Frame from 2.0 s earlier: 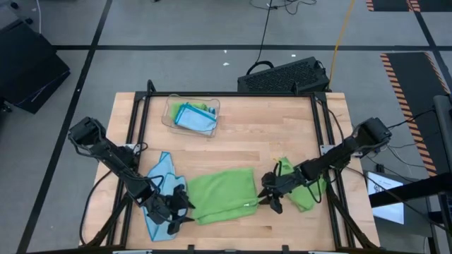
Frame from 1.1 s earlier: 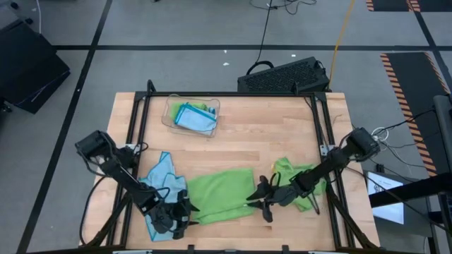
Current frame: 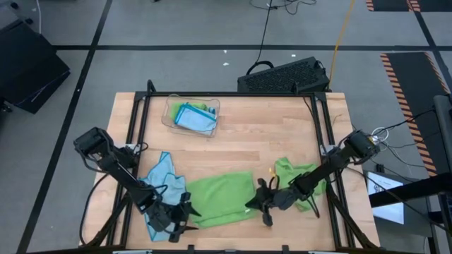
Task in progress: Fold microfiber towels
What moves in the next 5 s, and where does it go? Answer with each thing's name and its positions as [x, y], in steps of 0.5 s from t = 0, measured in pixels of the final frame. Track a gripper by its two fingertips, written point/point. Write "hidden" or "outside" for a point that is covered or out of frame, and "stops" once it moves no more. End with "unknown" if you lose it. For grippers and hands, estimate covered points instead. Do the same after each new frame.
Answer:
robot's left gripper: [201, 217]/[198, 229] [206, 210]/[204, 222] [210, 201]/[208, 212] [208, 185]/[208, 195] [207, 180]/[207, 191] [213, 185]/[212, 196] [213, 181]/[212, 193] [207, 180]/[208, 191] [202, 185]/[204, 196] [197, 182]/[201, 192] [188, 176]/[197, 189]
robot's right gripper: [245, 206]/[245, 206] [248, 217]/[247, 217] [241, 205]/[241, 205] [245, 216]/[245, 215] [247, 207]/[247, 207] [248, 190]/[248, 189] [250, 183]/[251, 179] [249, 182]/[250, 176] [251, 189]/[252, 183] [251, 194]/[252, 188] [250, 194]/[251, 188]

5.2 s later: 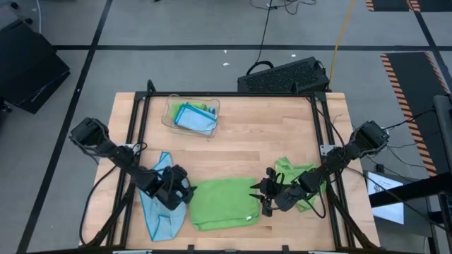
robot's left gripper: [187, 176]/[197, 187] [190, 182]/[196, 191] [192, 188]/[192, 188] [193, 187]/[193, 187] [196, 183]/[196, 183] [200, 185]/[200, 185] [200, 184]/[200, 185] [201, 185]/[201, 185] [201, 185]/[202, 185] [199, 185]/[201, 194] [186, 183]/[193, 194]
robot's right gripper: [250, 194]/[250, 188] [250, 194]/[250, 188] [229, 189]/[230, 183] [202, 186]/[203, 175] [201, 182]/[200, 172] [202, 184]/[201, 177] [203, 186]/[202, 182] [204, 187]/[203, 185] [203, 186]/[203, 186] [203, 184]/[203, 184] [205, 178]/[205, 178]

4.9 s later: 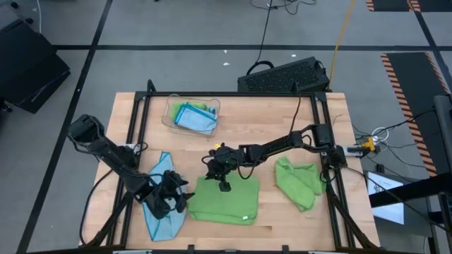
green microfiber towel with white tag: [225, 200] [225, 197] [227, 193] [232, 191] [235, 190] [235, 190] [234, 190] [230, 188] stops
robot's left gripper: [188, 183]/[194, 194] [185, 187]/[192, 196] [184, 182]/[192, 189] [190, 178]/[198, 185] [195, 173]/[202, 178] [199, 176]/[205, 179] [203, 179]/[204, 179] [199, 172]/[199, 172] stops
robot's right gripper: [205, 179]/[205, 179] [205, 172]/[205, 172] [210, 168]/[210, 168] [221, 163]/[221, 163] [227, 162]/[227, 162] [227, 162]/[227, 162] [226, 162]/[226, 162] [223, 166]/[223, 165] [222, 158]/[222, 151] [219, 157]/[219, 151] [217, 156]/[218, 150]

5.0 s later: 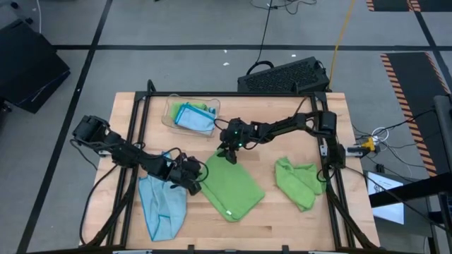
robot's left gripper: [201, 173]/[201, 173] [201, 173]/[201, 173] [211, 156]/[211, 156] [215, 168]/[215, 168] [215, 177]/[215, 177] [216, 187]/[216, 187] [217, 198]/[216, 198] [216, 202]/[216, 202] [215, 202]/[214, 208] [219, 194]/[219, 200] [217, 196]/[217, 196]
robot's right gripper: [217, 156]/[218, 150] [217, 157]/[217, 156] [238, 156]/[238, 156] [240, 156]/[240, 156] [242, 170]/[242, 170] [244, 183]/[244, 183] [245, 192]/[245, 192] [247, 197]/[247, 197] [251, 205]/[248, 198] [243, 197]/[241, 189] [234, 199]/[233, 197]

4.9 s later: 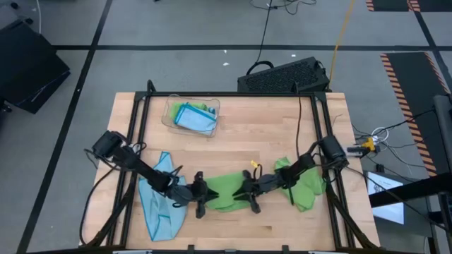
robot's left gripper: [218, 195]/[218, 197] [225, 195]/[225, 196] [222, 197]/[222, 198] [223, 199]/[223, 200] [223, 196]/[223, 197] [228, 182]/[230, 190] [228, 176]/[232, 186] [227, 175]/[232, 184] [245, 186]/[247, 194] [239, 202]/[240, 204] [232, 192]/[232, 193]
robot's right gripper: [234, 199]/[234, 196] [235, 199]/[235, 198] [240, 202]/[240, 201] [243, 209]/[241, 202] [251, 205]/[247, 195] [254, 197]/[251, 187] [253, 194]/[251, 184] [256, 193]/[254, 183] [262, 195]/[259, 186] [264, 198]/[259, 192] [260, 197]/[253, 193]

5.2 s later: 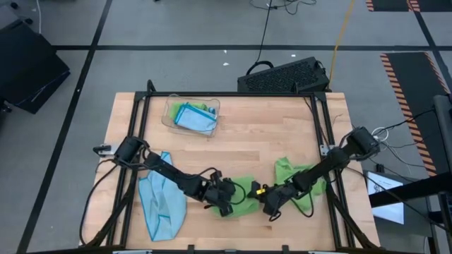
green microfiber towel with white tag: [234, 197] [234, 198] [234, 195] [230, 191] [229, 188] [223, 170] [208, 129] [198, 112] [198, 114] stops
robot's left gripper: [232, 192]/[232, 193] [233, 192]/[233, 193] [233, 192]/[234, 196] [230, 188]/[236, 203] [235, 185]/[238, 195] [224, 170]/[224, 170] [207, 122]/[207, 122] [196, 100]/[196, 100] [193, 105]/[193, 105] [190, 107]/[190, 108] [195, 110]/[195, 110]
robot's right gripper: [255, 201]/[249, 197] [251, 203]/[248, 201] [243, 196]/[243, 196] [240, 187]/[240, 186] [240, 188]/[240, 188] [238, 177]/[237, 174] [240, 166]/[239, 159] [238, 157]/[238, 150] [238, 137]/[239, 131] [239, 130]/[240, 124] [230, 133]/[231, 127]

